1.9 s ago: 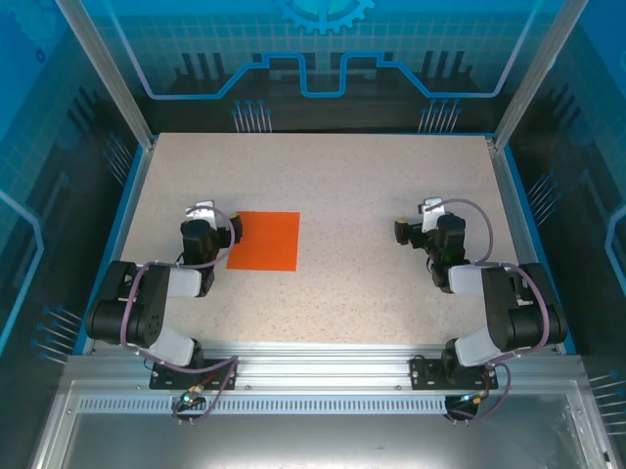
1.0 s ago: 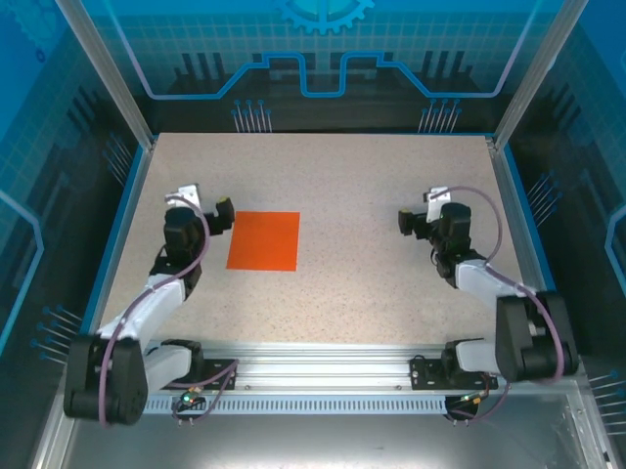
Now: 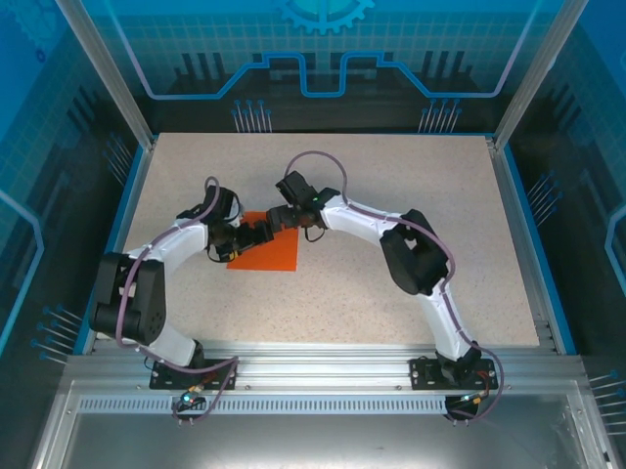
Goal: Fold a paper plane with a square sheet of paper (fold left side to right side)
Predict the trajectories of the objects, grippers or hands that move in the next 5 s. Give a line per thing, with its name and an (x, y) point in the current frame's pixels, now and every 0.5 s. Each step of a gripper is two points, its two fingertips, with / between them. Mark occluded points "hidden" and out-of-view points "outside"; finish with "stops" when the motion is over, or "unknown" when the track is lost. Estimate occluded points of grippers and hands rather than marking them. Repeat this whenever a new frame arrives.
orange square paper sheet: (265, 240) (265, 240) (265, 240) (265, 240) (265, 239) (265, 238) (280, 228) (306, 210) (322, 204) (321, 215) (318, 229)
robot's left gripper: (241, 252)/(269, 240) (239, 257)/(268, 245) (239, 259)/(267, 247) (239, 259)/(268, 247) (240, 259)/(267, 246) (240, 252)/(267, 239) (227, 229)/(254, 217) (249, 207)/(269, 203) (275, 199)/(288, 204) (292, 209)/(295, 213) (294, 218)/(294, 218)
robot's right gripper: (275, 222)/(306, 215) (274, 224)/(304, 218) (272, 225)/(301, 219) (272, 226)/(297, 222) (272, 230)/(290, 227) (273, 241)/(280, 240) (297, 229)/(302, 228) (339, 201)/(342, 199) (342, 217)/(342, 214) (343, 219)/(343, 216) (351, 211)/(367, 202)

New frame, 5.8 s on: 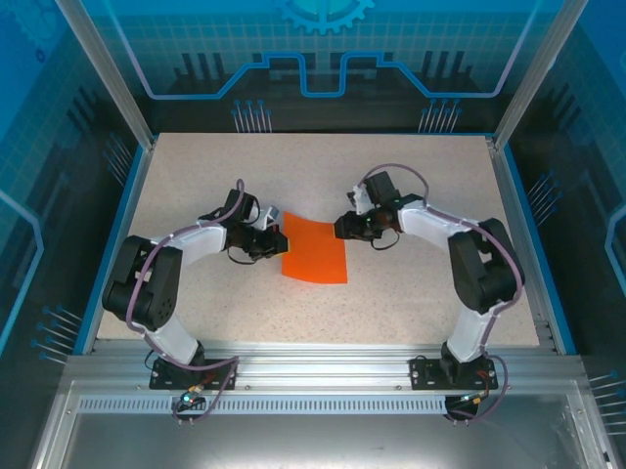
orange square paper sheet: (314, 250) (316, 252) (320, 252) (324, 251) stops
robot's left gripper: (289, 250)/(290, 250) (292, 251)/(299, 249) (301, 250)/(314, 246) (309, 249)/(321, 245) (312, 250)/(324, 246) (314, 249)/(323, 246) (303, 244)/(317, 241) (300, 256)/(316, 250) (304, 259)/(320, 254) stops
robot's right gripper: (336, 234)/(346, 235) (335, 243)/(342, 244) (333, 243)/(341, 244) (336, 230)/(349, 235) (327, 223)/(338, 229) (318, 226)/(324, 231) (327, 234)/(327, 234) (332, 240)/(332, 240) (334, 236)/(340, 239) (350, 236)/(361, 240) (351, 238)/(363, 242)

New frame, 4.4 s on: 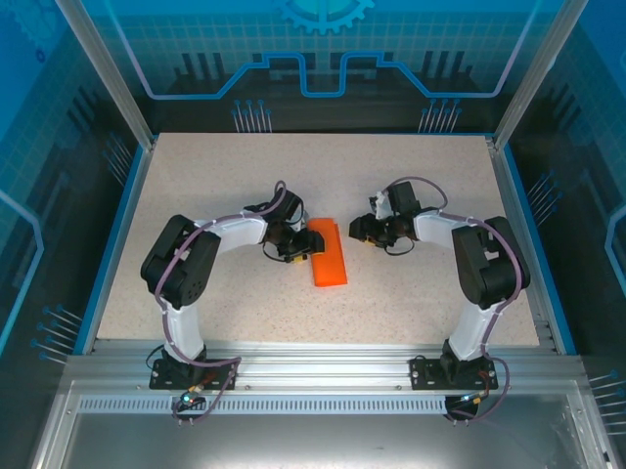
robot's right gripper: (349, 235)/(360, 239) (351, 238)/(362, 242) (351, 238)/(363, 242) (351, 238)/(362, 242) (349, 240)/(358, 244) (348, 240)/(355, 243) (344, 242)/(348, 244) (344, 242)/(348, 244) (340, 245)/(342, 246) (336, 249)/(338, 250) (336, 252)/(339, 253)

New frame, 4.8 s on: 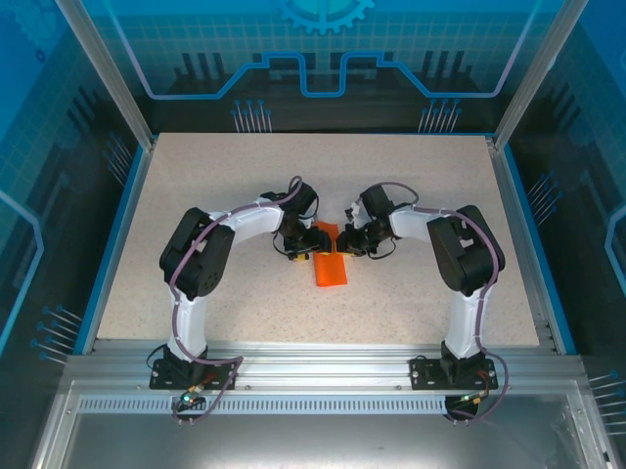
robot's left gripper: (308, 259)/(327, 255) (312, 251)/(330, 247) (323, 250)/(333, 248) (319, 257)/(329, 255) (318, 259)/(328, 256) (318, 259)/(328, 256) (318, 259)/(329, 256) (313, 269)/(325, 266) (314, 281)/(327, 279) (319, 270)/(333, 269) (321, 277)/(334, 275)
robot's right gripper: (336, 252)/(339, 252) (336, 252)/(339, 253) (336, 252)/(339, 253) (336, 252)/(339, 253) (336, 249)/(339, 250) (329, 237)/(331, 238) stops

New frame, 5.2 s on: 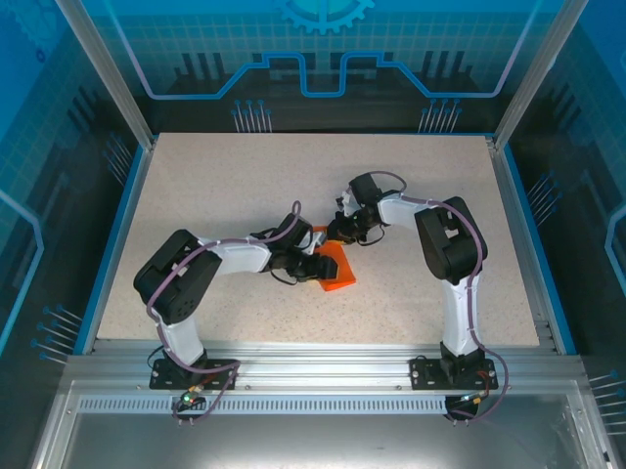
robot's left gripper: (322, 279)/(336, 277) (328, 292)/(341, 292) (321, 272)/(337, 271) (323, 270)/(338, 267) (323, 271)/(338, 268) (323, 271)/(338, 267) (323, 271)/(338, 267) (320, 260)/(337, 255) (316, 251)/(332, 245) (314, 242)/(330, 236) (309, 225)/(325, 218)
robot's right gripper: (328, 241)/(330, 241) (327, 241)/(330, 242) (327, 241)/(330, 242) (327, 241)/(329, 242) (330, 229)/(337, 231) (354, 268)/(356, 269) (345, 278)/(347, 278) stops

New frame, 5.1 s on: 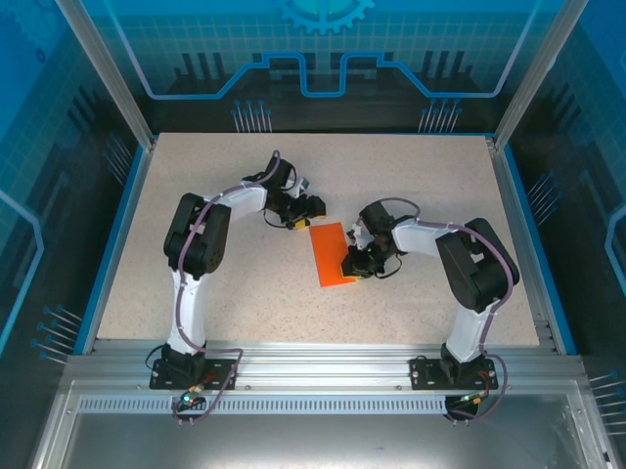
robot's left gripper: (308, 224)/(324, 217) (285, 225)/(302, 217) (298, 255)/(316, 246) (302, 250)/(319, 241) (307, 248)/(324, 240) (304, 245)/(322, 237) (304, 246)/(322, 238) (309, 245)/(326, 238) (310, 243)/(328, 235) (316, 235)/(333, 228) (325, 229)/(334, 226)
robot's right gripper: (344, 276)/(346, 277) (341, 250)/(352, 250) (342, 252)/(351, 252) (345, 255)/(351, 255) (347, 256)/(353, 255) (343, 252)/(348, 252) (344, 257)/(349, 257) (344, 257)/(349, 257) (344, 257)/(349, 257) (350, 255)/(360, 256) (354, 251)/(365, 253)

